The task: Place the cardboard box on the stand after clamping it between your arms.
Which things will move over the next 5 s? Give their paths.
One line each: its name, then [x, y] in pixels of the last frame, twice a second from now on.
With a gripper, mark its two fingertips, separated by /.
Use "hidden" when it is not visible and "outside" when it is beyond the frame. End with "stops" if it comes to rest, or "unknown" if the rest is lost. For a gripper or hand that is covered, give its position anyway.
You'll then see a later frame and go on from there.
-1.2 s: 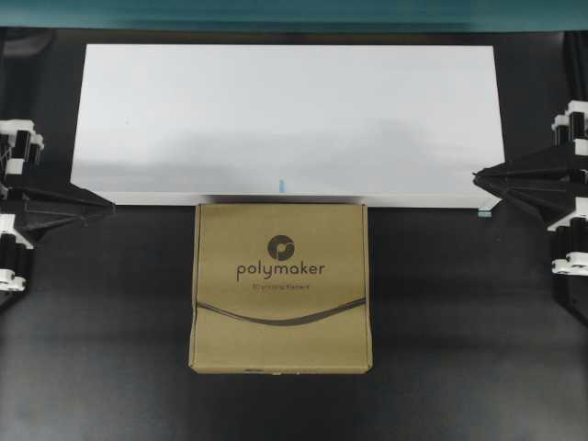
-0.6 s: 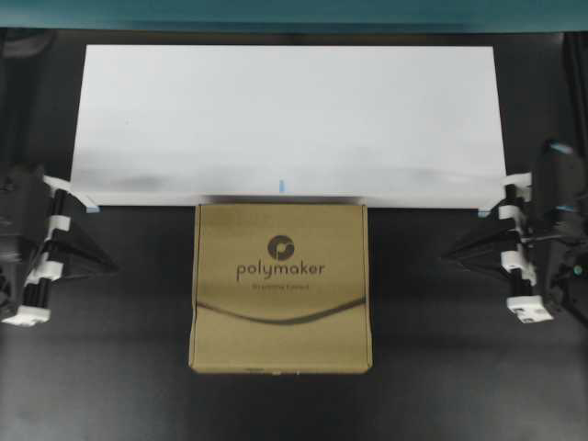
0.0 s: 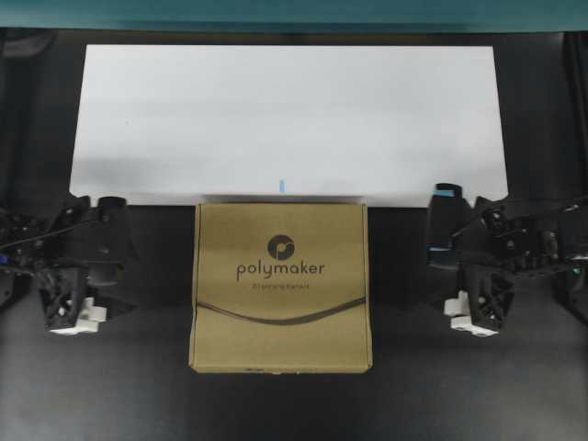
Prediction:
brown cardboard box: [280, 289] [280, 289] [278, 289] [277, 289] [278, 254] [279, 218] [280, 182] [282, 155] [283, 128] [286, 109] [283, 106]
robot's left gripper: [150, 252]/[144, 310] [195, 266]/[190, 323] [215, 271]/[210, 327] [213, 271]/[209, 327] [204, 238]/[201, 303] [203, 206]/[202, 270] [208, 152]/[210, 213] [211, 105]/[218, 163] [213, 77]/[222, 134] [214, 60]/[226, 115] [198, 69]/[210, 123]
robot's right gripper: [417, 310]/[419, 264] [384, 325]/[385, 271] [353, 329]/[351, 274] [350, 330]/[348, 274] [367, 313]/[366, 249] [359, 284]/[358, 219] [354, 228]/[353, 166] [351, 187]/[352, 129] [349, 164]/[350, 110] [351, 142]/[355, 89] [353, 135]/[358, 81]

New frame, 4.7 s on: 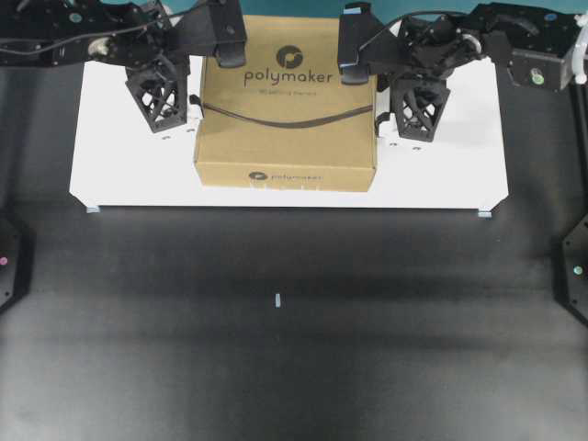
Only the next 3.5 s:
robot's left gripper: [214, 60]/[226, 115] [188, 70]/[201, 124] [159, 56]/[175, 114] [133, 121]/[142, 187] [138, 177]/[129, 251] [122, 207]/[105, 277] [100, 214]/[83, 280] [100, 215]/[83, 281]
robot's right gripper: [351, 139]/[354, 85] [358, 131]/[366, 77] [386, 130]/[397, 72] [411, 204]/[417, 138] [450, 255]/[444, 184] [482, 249]/[474, 175] [513, 253]/[500, 180] [510, 256]/[498, 184]

